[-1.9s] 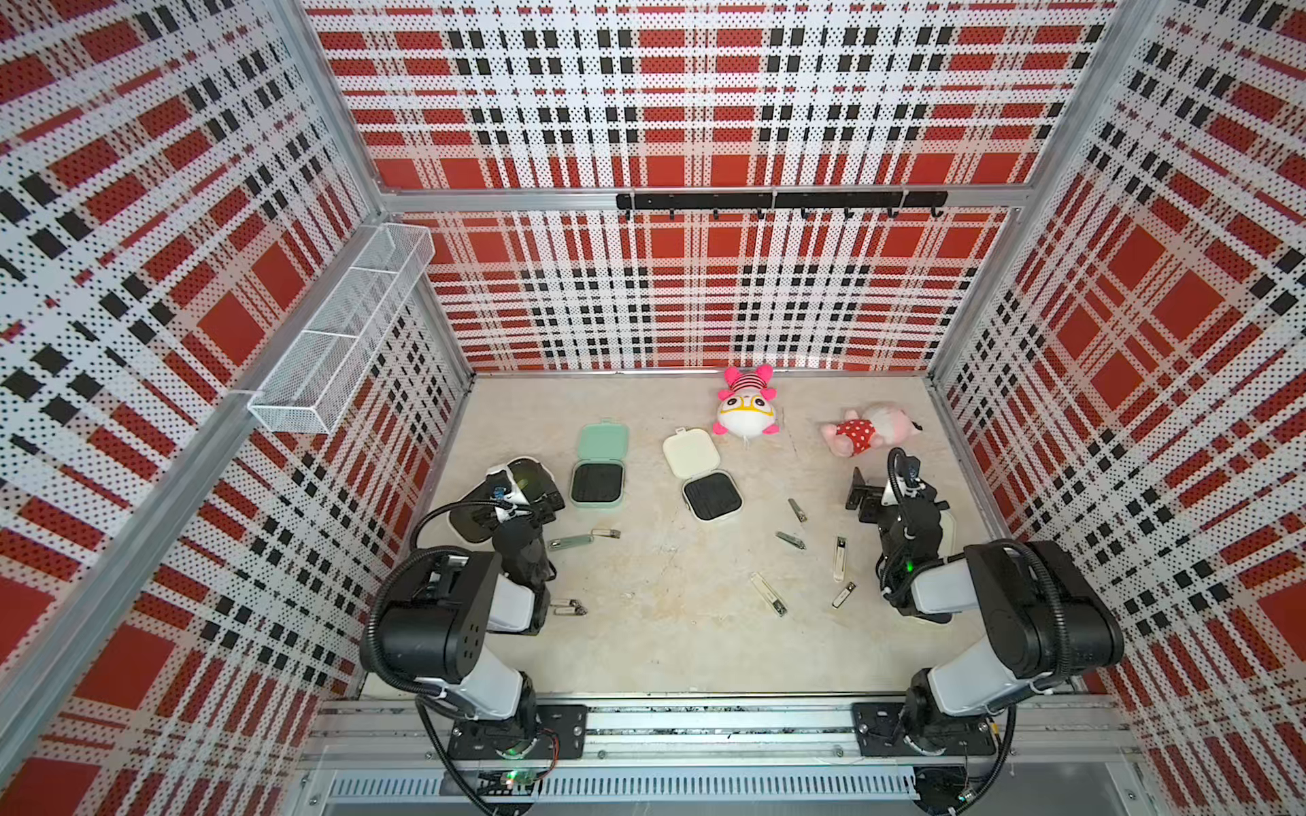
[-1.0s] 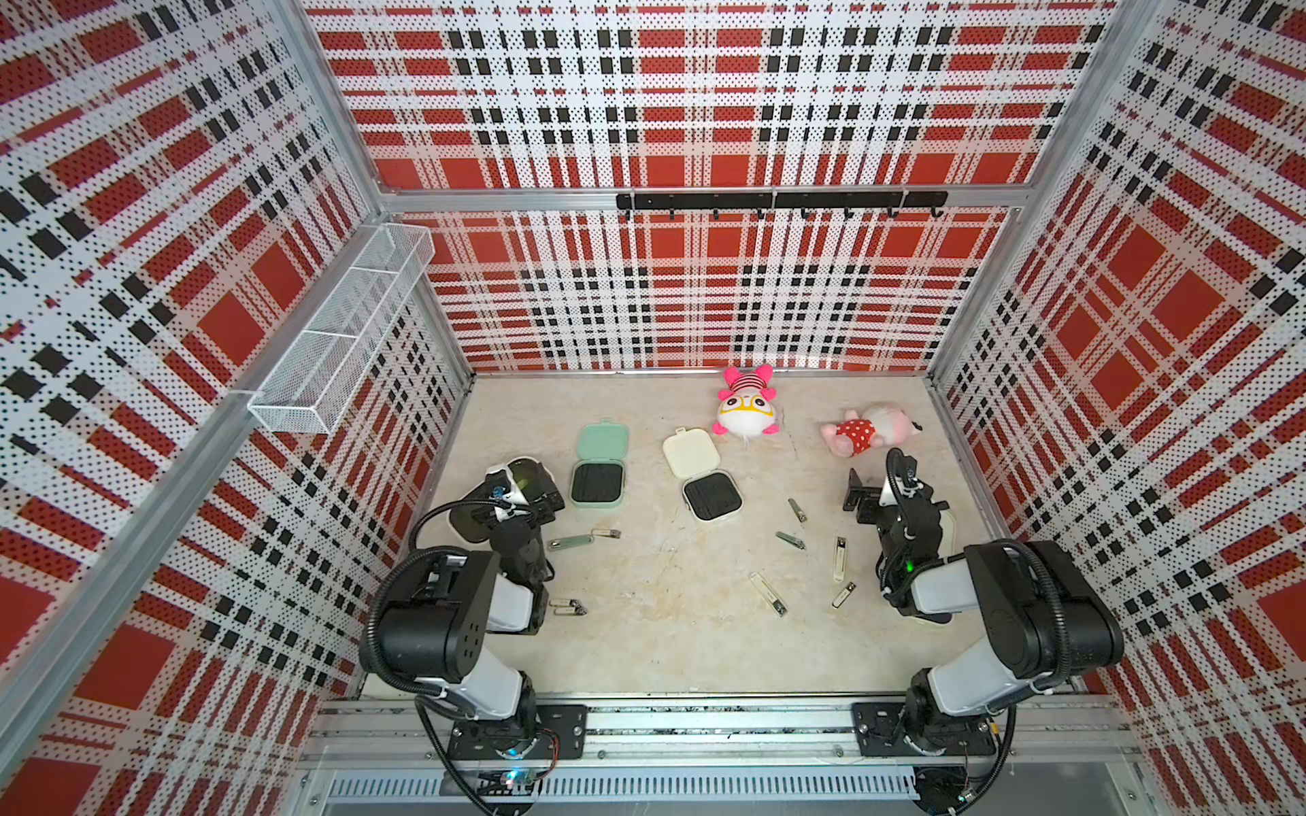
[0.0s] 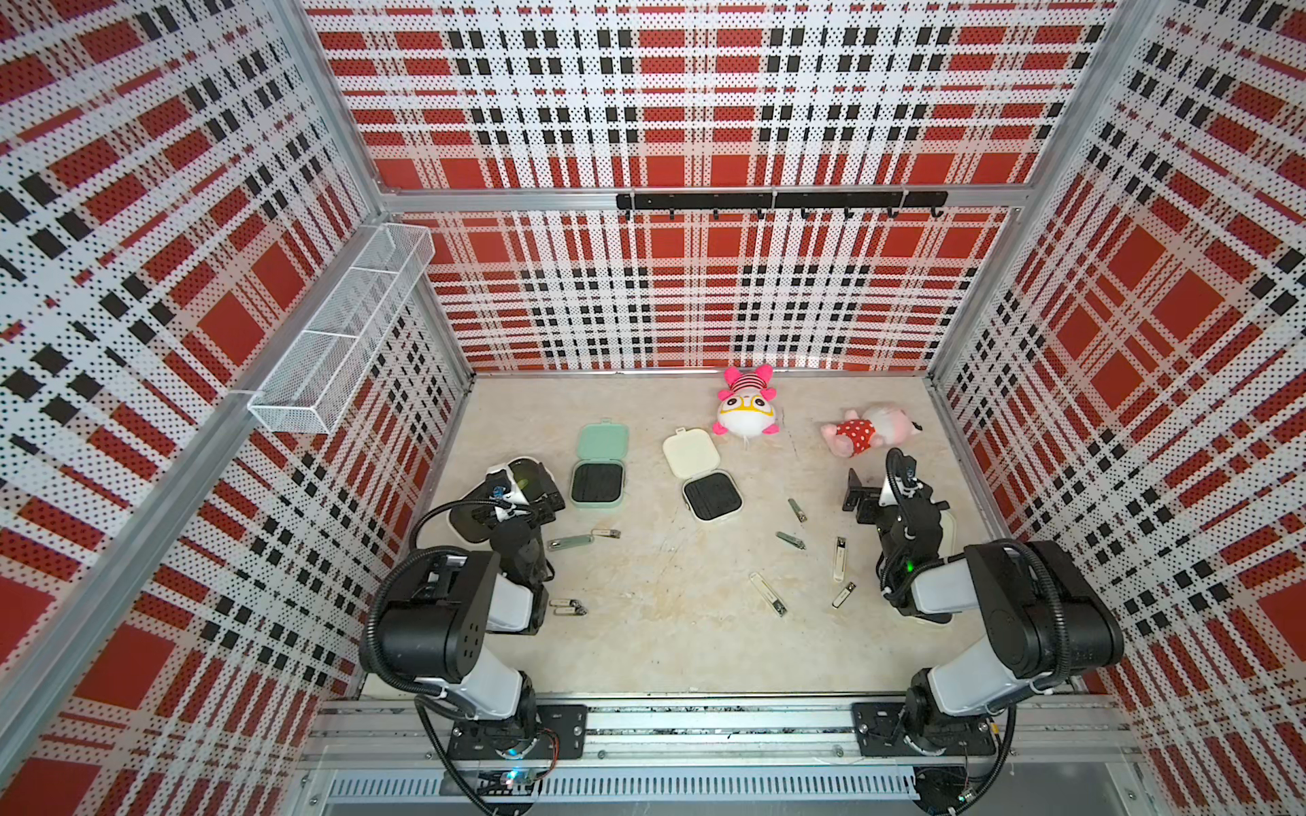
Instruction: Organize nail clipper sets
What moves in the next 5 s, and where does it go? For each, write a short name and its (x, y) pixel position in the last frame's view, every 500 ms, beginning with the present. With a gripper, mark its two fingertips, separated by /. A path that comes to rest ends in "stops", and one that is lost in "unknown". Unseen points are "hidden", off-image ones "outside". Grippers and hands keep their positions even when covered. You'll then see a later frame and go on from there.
left gripper: (496, 477)/(543, 473) (490, 468)/(540, 460) (502, 444)/(555, 426) (614, 463)/(645, 457) (666, 476)/(689, 482) (671, 474)/(696, 480) (668, 470)/(694, 474) (666, 467)/(694, 472) stops
right gripper: (853, 469)/(912, 465) (860, 457)/(919, 454) (882, 442)/(937, 443) (883, 538)/(926, 547) (880, 567)/(917, 579) stops

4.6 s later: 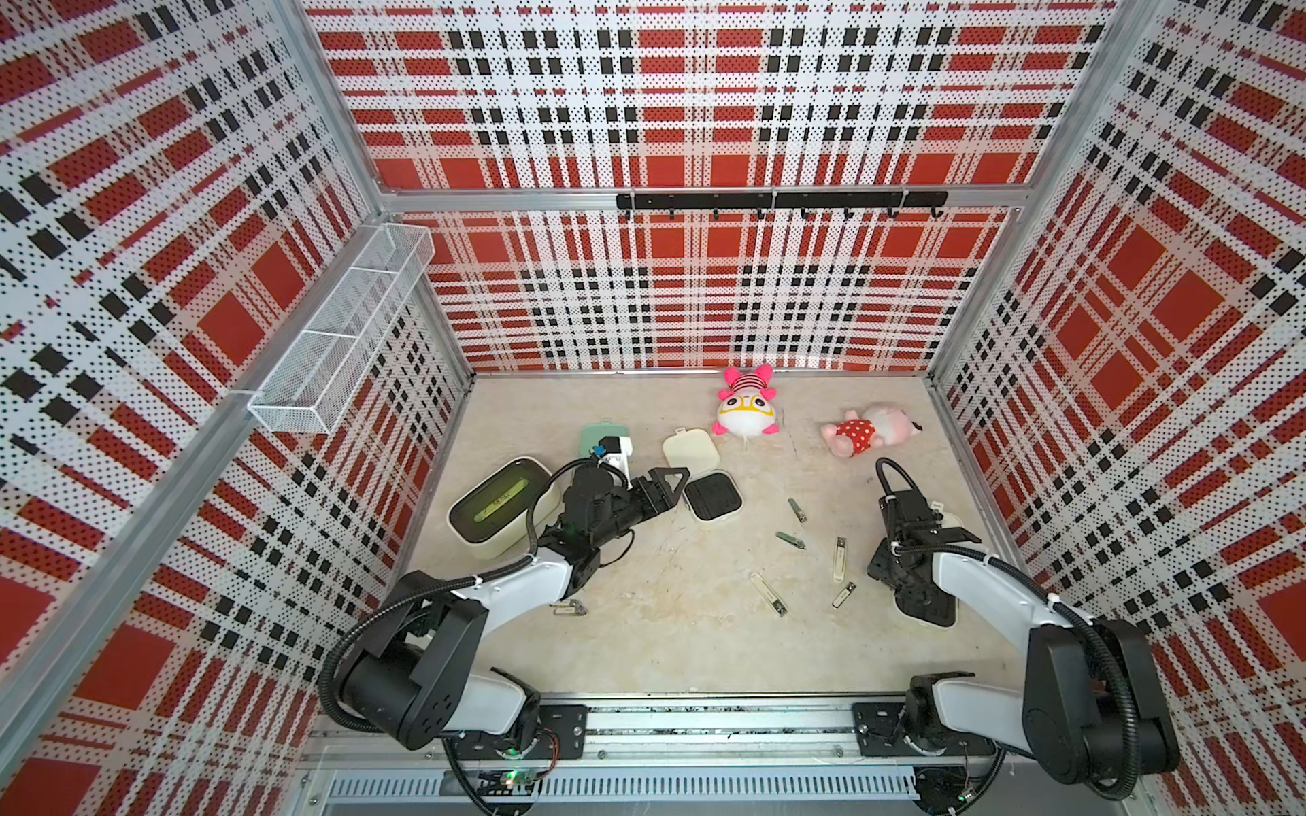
cream manicure case: (928, 563) (927, 558) (926, 553) (903, 534) (796, 505) (685, 540) (653, 552) stops
left gripper: (657, 469)/(688, 471) (655, 467)/(686, 470) (653, 465)/(685, 468) (643, 459)/(674, 463) (594, 447)/(623, 451) (534, 449)/(563, 451) (527, 454)/(554, 457) (560, 458)/(586, 466) (623, 462)/(649, 469) (638, 460)/(665, 466) (638, 459)/(665, 465)
right gripper: (875, 567)/(910, 579) (875, 563)/(909, 576) (874, 560)/(907, 572) (857, 549)/(888, 560) (768, 543)/(792, 550) (674, 583)/(692, 590) (640, 596)/(657, 603) (646, 588)/(668, 604) (724, 579)/(732, 604) (741, 582)/(744, 609) (737, 577)/(740, 603)

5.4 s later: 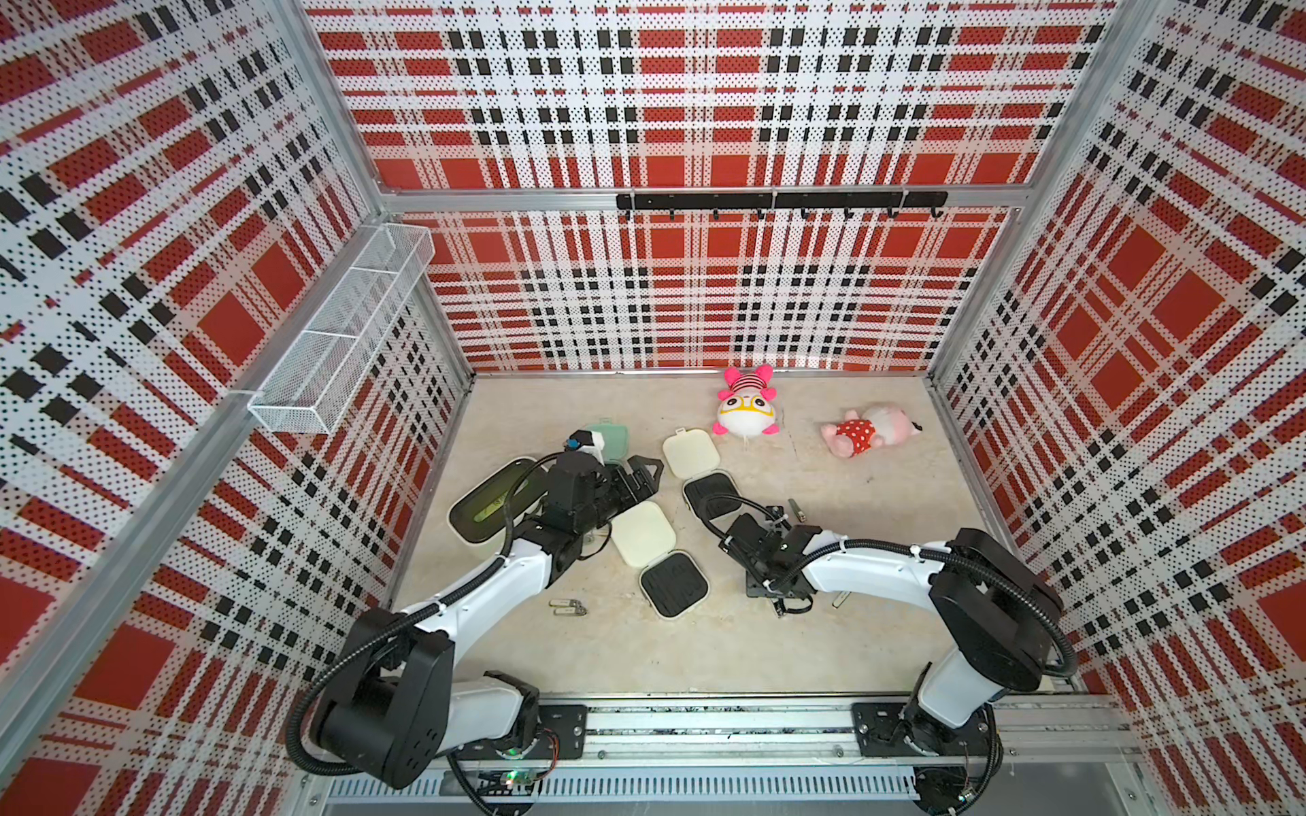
left gripper: (635, 457)/(661, 463) (635, 455)/(663, 461) (635, 455)/(663, 461) (634, 456)/(663, 462) (632, 458)/(660, 464) (630, 458)/(658, 464) (626, 461)/(654, 468) (622, 467)/(649, 475) (622, 467)/(649, 476) (622, 473)/(649, 479) (622, 482)/(647, 489)
right gripper: (749, 573)/(751, 596) (786, 590)/(794, 602) (783, 606)/(791, 620) (779, 627)/(785, 643) (769, 605)/(775, 621) (760, 576)/(766, 592) (764, 553)/(767, 570) (772, 553)/(774, 572) (767, 562)/(770, 580) (763, 572)/(775, 582) (761, 577)/(779, 582)

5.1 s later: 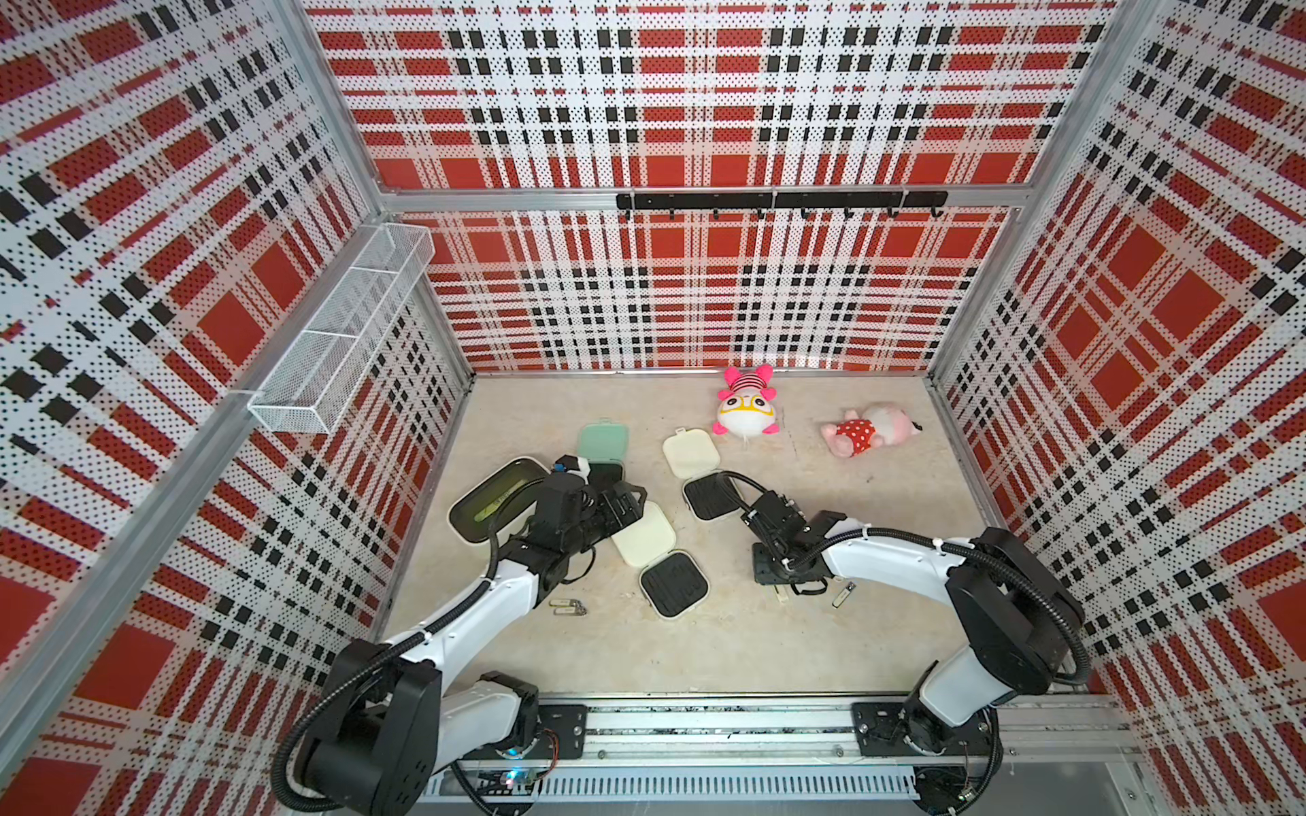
cream manicure case: (657, 559) (657, 559) (658, 559) (664, 557) (674, 552) stops
left gripper: (622, 483)/(647, 492) (631, 500)/(654, 515) (647, 526)/(664, 545) (666, 541)/(676, 565) (672, 532)/(683, 557) (663, 516)/(682, 537) (665, 488)/(682, 504) (663, 506)/(682, 524) stops
right gripper: (761, 577)/(780, 581) (761, 579)/(780, 583) (762, 579)/(780, 583) (764, 577)/(782, 580) (765, 574)/(783, 576) (765, 569)/(782, 571) (724, 553)/(741, 557) (718, 553)/(735, 555) (696, 556)/(713, 562) (684, 565)/(698, 571) (681, 574)/(695, 581)

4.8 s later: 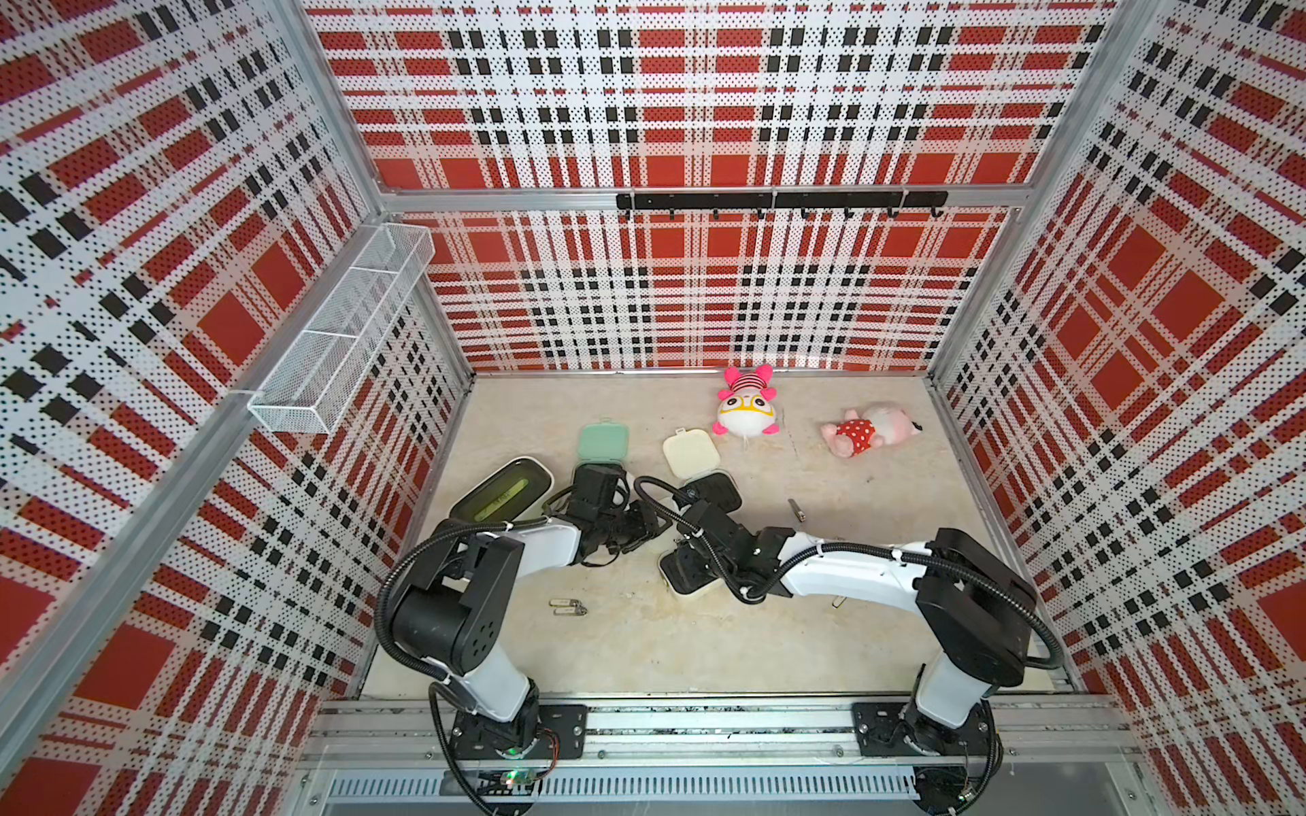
right gripper: (680, 571)/(694, 577) (684, 579)/(698, 585) (684, 581)/(698, 588) (684, 584)/(698, 590) (684, 586)/(698, 592) (684, 588)/(698, 594) (684, 588)/(699, 594) (688, 588)/(703, 595) (688, 590)/(706, 603) stops

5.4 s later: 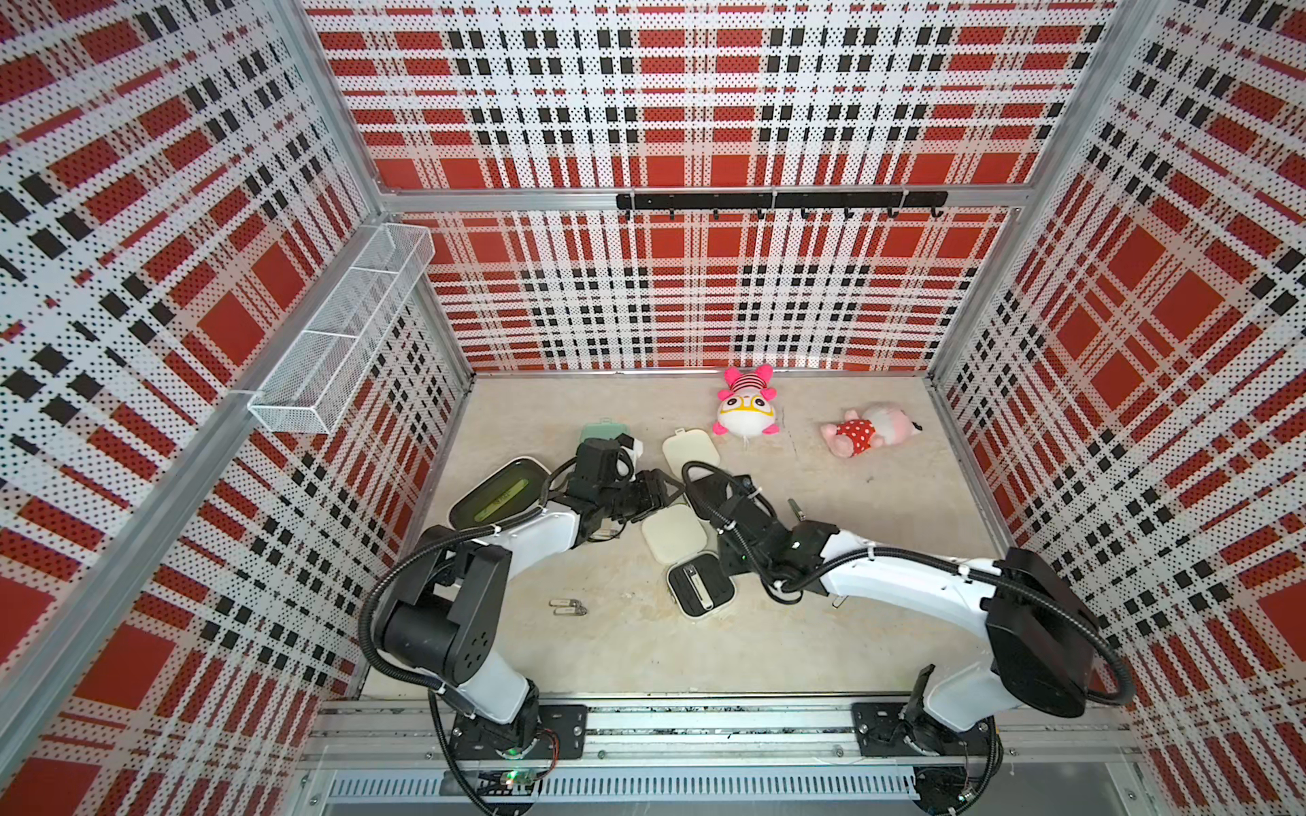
left gripper: (665, 473)/(680, 492) (667, 477)/(683, 494) (655, 476)/(673, 491) (626, 472)/(645, 485) (607, 482)/(625, 498) (590, 504)/(609, 525) (578, 531)/(598, 554) (576, 553)/(595, 572) (585, 554)/(603, 575) (602, 556)/(620, 582) (608, 559)/(626, 588)
right gripper: (722, 555)/(739, 571) (785, 540)/(804, 555) (831, 548)/(851, 562) (842, 577)/(860, 592) (813, 565)/(831, 579) (779, 549)/(793, 565) (762, 545)/(772, 566) stops

